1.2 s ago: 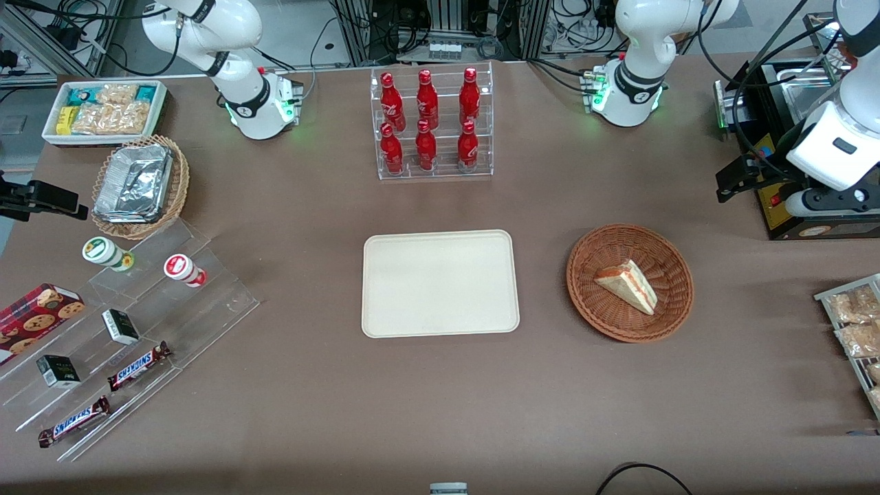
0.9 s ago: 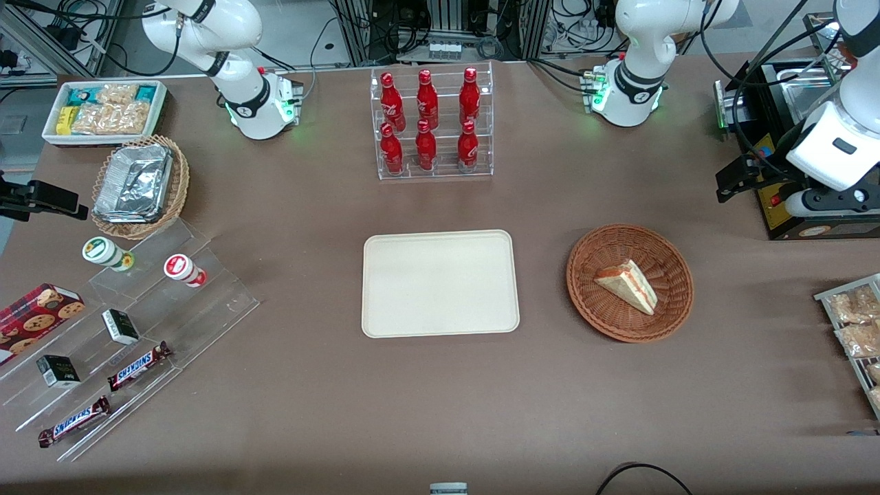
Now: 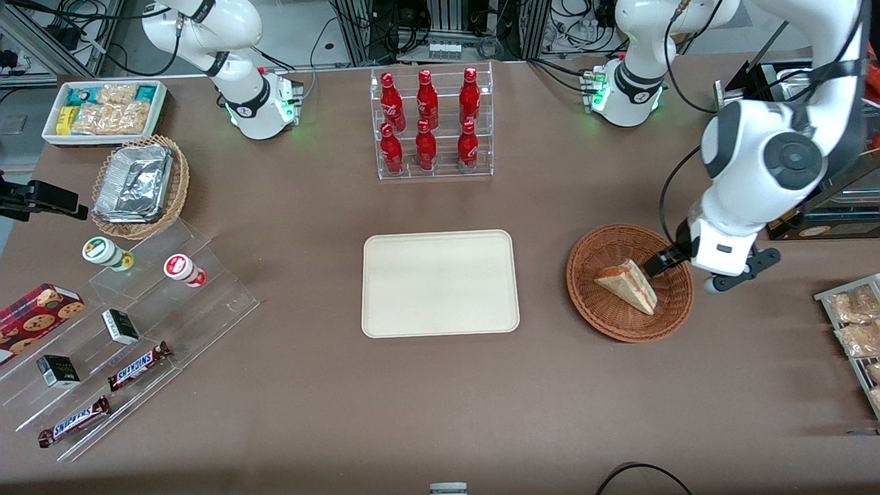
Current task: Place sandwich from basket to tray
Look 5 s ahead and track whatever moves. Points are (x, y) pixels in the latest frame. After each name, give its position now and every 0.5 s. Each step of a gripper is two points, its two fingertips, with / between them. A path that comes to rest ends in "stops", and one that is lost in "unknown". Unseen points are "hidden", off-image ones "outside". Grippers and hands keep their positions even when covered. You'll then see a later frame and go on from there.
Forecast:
triangular sandwich: (628, 286) (628, 286) (628, 286) (630, 288) (602, 276) (542, 269) (468, 278) (438, 283) stops
gripper: (651, 273)/(687, 254) (629, 280)/(656, 256) (618, 283)/(642, 260) (622, 281)/(631, 272) (638, 259)/(643, 255) (525, 236)/(532, 234) (452, 251)/(458, 251) (430, 263)/(435, 262) (433, 265)/(438, 265) (418, 265)/(447, 267) (456, 251)/(503, 247)

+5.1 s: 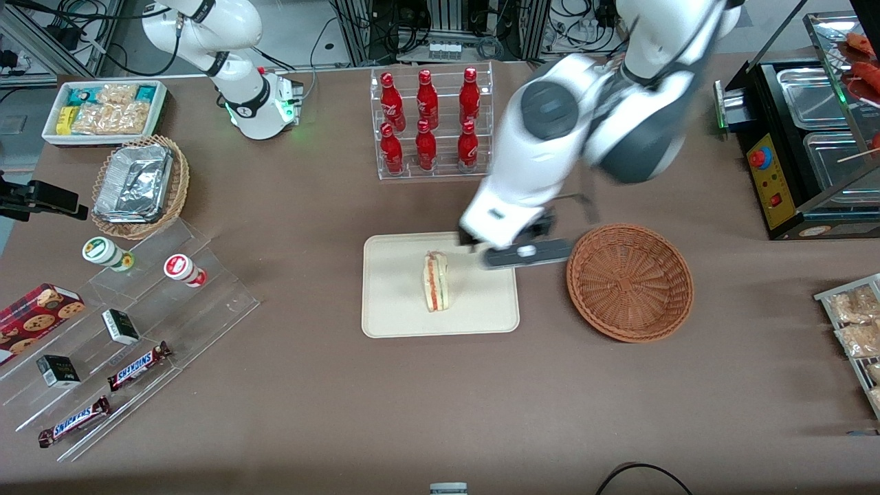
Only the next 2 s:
gripper: (476, 248)/(525, 242) (610, 222)/(664, 215) (694, 210)/(750, 209) (711, 193)/(768, 194) (735, 192)/(793, 194)

